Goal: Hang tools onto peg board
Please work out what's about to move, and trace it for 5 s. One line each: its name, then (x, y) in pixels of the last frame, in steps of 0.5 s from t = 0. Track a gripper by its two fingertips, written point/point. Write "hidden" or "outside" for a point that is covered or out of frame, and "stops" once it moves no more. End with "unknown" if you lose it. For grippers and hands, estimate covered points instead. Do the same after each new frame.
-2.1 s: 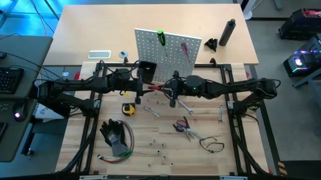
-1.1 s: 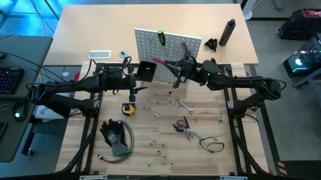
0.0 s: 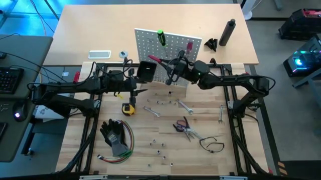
robot's left gripper: (147, 83)/(147, 89) (147, 83)/(148, 89) (147, 83)/(148, 89) (147, 83)/(148, 89) (147, 84)/(148, 90) (147, 85)/(147, 91) (144, 99)/(143, 105) (149, 111)/(147, 117) (162, 124)/(160, 129) (169, 121)/(168, 126) (172, 121)/(171, 127)
robot's right gripper: (159, 61)/(159, 60) (160, 59)/(160, 58) (159, 58)/(160, 57) (160, 59)/(161, 57) (159, 62)/(161, 59) (156, 70)/(158, 65) (155, 87)/(157, 82) (168, 121)/(167, 116) (182, 124)/(183, 119) (185, 122)/(187, 118) (183, 121)/(184, 118)

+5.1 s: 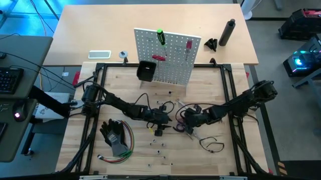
black-handled pliers: (185, 129) (184, 128) (184, 128) (183, 129) (183, 128) (182, 127) (181, 120) stops
robot's left gripper: (172, 121)/(171, 127) (172, 122)/(171, 127) (168, 118)/(167, 123) (166, 120)/(165, 126) (166, 122)/(165, 127) (166, 119)/(165, 125) (168, 117)/(168, 123) (177, 114)/(177, 120) (178, 115)/(178, 120) (178, 118)/(178, 119) (179, 119)/(179, 121)
robot's right gripper: (183, 121)/(184, 118) (181, 119)/(182, 119) (178, 117)/(178, 117) (176, 122)/(176, 118) (174, 123)/(175, 119) (173, 117)/(173, 117) (174, 106)/(174, 105) (176, 102)/(177, 101) (175, 102)/(176, 101) (174, 109)/(175, 108) (172, 122)/(172, 121)

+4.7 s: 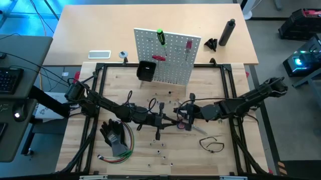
black-handled pliers: (181, 118) (180, 121) (179, 122) (178, 123) (178, 123) (178, 123) (177, 123) (176, 122) (176, 117) (175, 107) (173, 97)
robot's left gripper: (178, 118)/(178, 119) (179, 120)/(178, 121) (177, 121)/(177, 122) (173, 124)/(173, 125) (173, 125)/(173, 126) (173, 124)/(173, 125) (173, 124)/(173, 125) (174, 122)/(173, 123) (171, 113)/(170, 117) (161, 98)/(161, 103) (156, 95)/(157, 99)
robot's right gripper: (174, 114)/(174, 113) (173, 123)/(172, 122) (174, 124)/(173, 117) (177, 129)/(175, 122) (177, 127)/(176, 124) (177, 128)/(176, 125) (176, 127)/(176, 124) (175, 124)/(175, 123) (175, 118)/(175, 117) (178, 105)/(178, 103) (177, 95)/(177, 94)

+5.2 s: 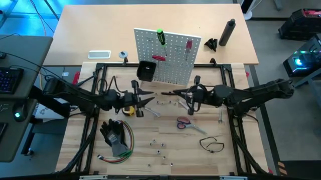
black-handled pliers: (171, 94) (165, 89) (163, 88) (164, 85) (162, 86) (160, 84) (159, 82) (160, 83) (161, 84) (162, 85) (164, 87)
robot's left gripper: (154, 92)/(155, 96) (159, 89)/(160, 93) (160, 89)/(160, 91) (159, 92)/(160, 97) (157, 84)/(159, 88) (158, 82)/(159, 84) (158, 76)/(159, 78) (160, 76)/(160, 77) (164, 77)/(165, 78) stops
robot's right gripper: (175, 92)/(175, 91) (168, 88)/(168, 87) (167, 87)/(167, 86) (168, 84)/(169, 83) (168, 86)/(168, 85) (163, 84)/(163, 83) (162, 80)/(162, 79) (160, 82)/(161, 81) (160, 87)/(160, 85) stops

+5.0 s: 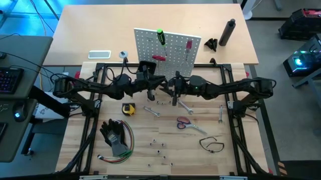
black-handled pliers: (164, 87) (164, 87) (164, 87) (166, 81) (168, 74) (167, 66) (165, 71) (164, 72) stops
robot's left gripper: (165, 78)/(166, 79) (167, 81)/(167, 82) (167, 81)/(167, 82) (165, 78)/(166, 84) (155, 75)/(157, 84) (156, 78)/(158, 87) (152, 65)/(156, 73) (159, 65)/(161, 72) (161, 68)/(162, 70) (161, 69)/(162, 71) (158, 67)/(158, 68)
robot's right gripper: (160, 87)/(160, 84) (159, 87)/(160, 85) (160, 86)/(160, 85) (160, 84)/(160, 83) (163, 73)/(164, 72) (162, 65)/(162, 64) (159, 71)/(159, 69) (159, 72)/(159, 71) (159, 74)/(159, 72) (159, 73)/(160, 72) (162, 74)/(163, 70)

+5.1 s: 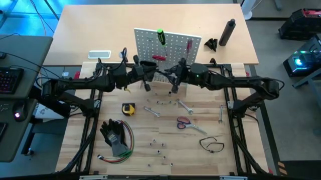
black-handled pliers: (162, 73) (162, 71) (163, 70) (164, 69) (165, 67) stops
robot's left gripper: (158, 67)/(158, 68) (158, 66)/(158, 68) (158, 64)/(158, 65) (161, 63)/(162, 64) (165, 62)/(165, 63) (164, 61)/(164, 62) (163, 59)/(164, 60) (163, 59)/(164, 60) (165, 60)/(165, 61) stops
robot's right gripper: (163, 74)/(164, 71) (166, 75)/(167, 72) (166, 71)/(167, 70) (166, 68)/(167, 67) (166, 65)/(167, 64) stops

